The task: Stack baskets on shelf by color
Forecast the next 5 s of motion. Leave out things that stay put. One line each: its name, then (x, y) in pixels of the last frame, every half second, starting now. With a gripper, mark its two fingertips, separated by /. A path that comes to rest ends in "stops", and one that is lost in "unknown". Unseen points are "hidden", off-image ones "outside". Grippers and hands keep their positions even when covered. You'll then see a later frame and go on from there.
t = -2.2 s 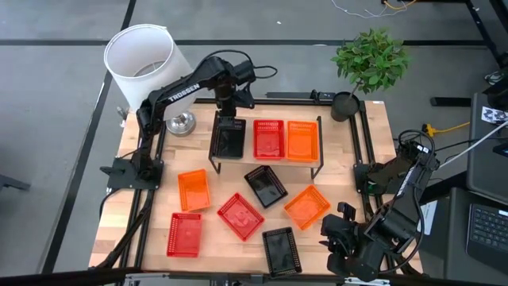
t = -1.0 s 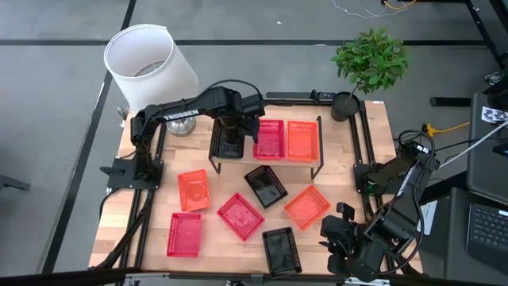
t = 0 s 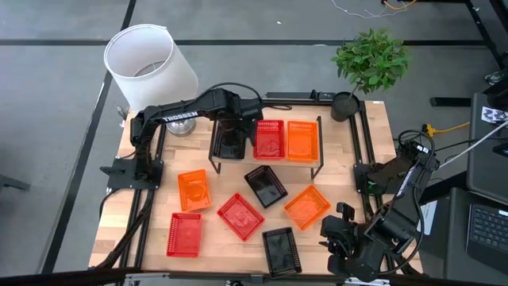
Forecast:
orange plastic basket: (307, 207) (307, 207) (307, 207) (307, 207) (307, 207) (307, 207) (307, 207) (307, 207) (310, 209) (314, 212) (318, 215)
robot's left gripper: (236, 142)/(236, 144) (242, 148)/(242, 150) (247, 147)/(247, 149) (237, 139)/(237, 141) (216, 171)/(215, 173) (194, 191)/(194, 193) (205, 212)/(204, 214) stops
robot's right gripper: (320, 243)/(321, 236) (320, 243)/(321, 236) (320, 243)/(321, 236) (320, 244)/(322, 237) (318, 246)/(320, 239) (309, 239)/(312, 233) (306, 230)/(311, 226) (293, 219)/(297, 216) (294, 221)/(298, 217) (302, 225)/(303, 224) (314, 245)/(314, 245)

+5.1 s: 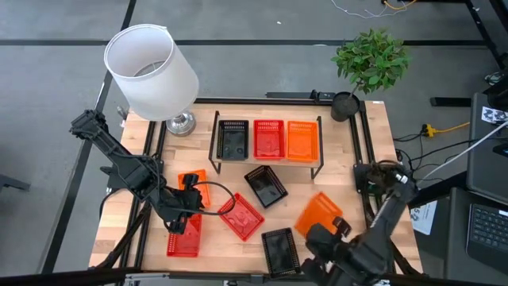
orange plastic basket: (319, 216) (307, 164) (311, 126) (325, 117) (315, 123) (306, 132) (305, 135) (304, 137) stops
robot's right gripper: (310, 241)/(310, 241) (285, 196)/(285, 196) (306, 149)/(306, 149) (329, 138)/(329, 138) (318, 147)/(318, 147) (307, 156)/(307, 156) (308, 159)/(308, 159) (309, 159)/(309, 158) (309, 157)/(309, 156) (309, 158)/(310, 151) (308, 163)/(310, 156)

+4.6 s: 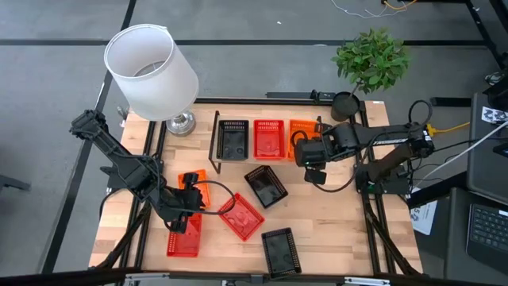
robot's left gripper: (206, 208)/(205, 210) (206, 208)/(205, 210) (206, 208)/(205, 210) (206, 207)/(206, 210) (207, 208)/(207, 211) (208, 214)/(208, 218) (251, 229)/(251, 233) (251, 239)/(252, 243) (238, 247)/(239, 251) (240, 231)/(241, 235) (239, 232)/(239, 236)
robot's right gripper: (309, 159)/(311, 151) (309, 164)/(310, 156) (304, 154)/(307, 149) (304, 157)/(305, 154) (312, 200)/(312, 196) (325, 219)/(325, 215) stops

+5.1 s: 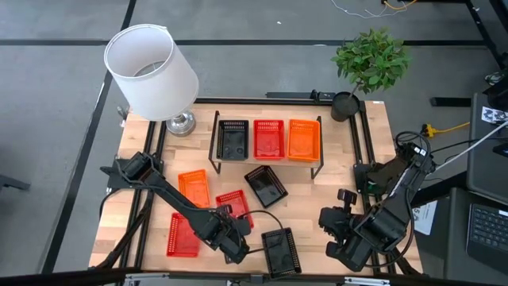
red plastic basket: (234, 211) (234, 212) (237, 215) (250, 205) (260, 170) (270, 135) stops
robot's left gripper: (239, 232)/(239, 236) (238, 233)/(239, 236) (236, 245)/(236, 245) (254, 222)/(254, 222) (271, 154)/(271, 154) (271, 155)/(271, 155) (268, 155)/(268, 155) (268, 154)/(268, 155) (267, 154)/(267, 158) (219, 219)/(219, 224) (188, 258)/(188, 263)
robot's right gripper: (324, 222)/(325, 219) (324, 222)/(325, 218) (324, 222)/(325, 218) (325, 224)/(326, 220) (325, 224)/(326, 220) (326, 224)/(326, 220) (326, 224)/(326, 220) (326, 224)/(326, 220) (326, 224)/(326, 220) (327, 226)/(328, 223) (322, 234)/(323, 230)

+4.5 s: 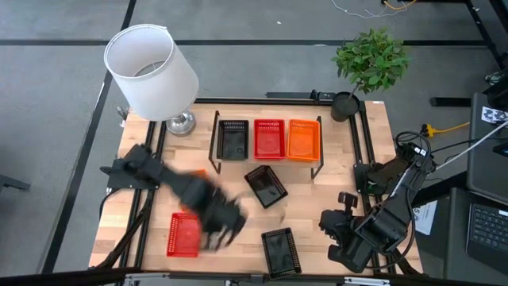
red plastic basket: (184, 234) (184, 234) (184, 234) (184, 235) (187, 240) (224, 219) (267, 135) stops
robot's left gripper: (216, 223)/(216, 228) (187, 258)/(187, 264) (183, 253)/(183, 258) (186, 255)/(185, 265) (192, 266)/(192, 268) (230, 243)/(230, 243) (270, 156)/(270, 156) (274, 152)/(274, 152) (274, 150)/(274, 150) (276, 147)/(276, 153) (241, 176)/(241, 182)
robot's right gripper: (327, 227)/(327, 223) (322, 234)/(322, 230) (318, 240)/(319, 236) (318, 241)/(318, 237) (317, 241)/(318, 237) (318, 241)/(318, 237) (320, 243)/(321, 239) (325, 246)/(326, 242) stops

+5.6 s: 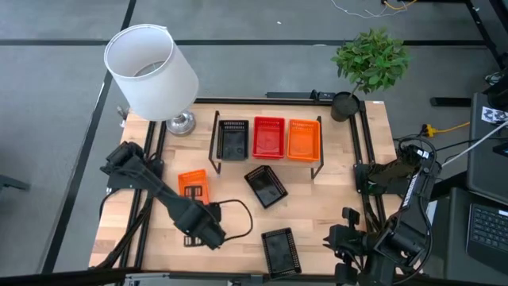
orange plastic basket: (194, 190) (194, 190) (216, 212) (226, 218) (230, 220) (239, 220) (245, 219) (246, 219) (249, 218) (262, 211) (275, 205)
robot's left gripper: (196, 210)/(196, 215) (188, 195)/(189, 200) (236, 215)/(237, 220) (230, 235)/(229, 241) (200, 231)/(202, 237) (210, 216)/(212, 221) (228, 219)/(229, 224) (217, 222)/(218, 227) (202, 223)/(203, 230) stops
robot's right gripper: (324, 245)/(324, 241) (321, 249)/(322, 244) (321, 250)/(321, 246) (313, 244)/(314, 240) (279, 249)/(279, 245) (249, 245)/(248, 241) (255, 246)/(254, 242) (251, 246)/(250, 234) (250, 242)/(249, 231) (246, 242)/(246, 241) (260, 245)/(260, 245)

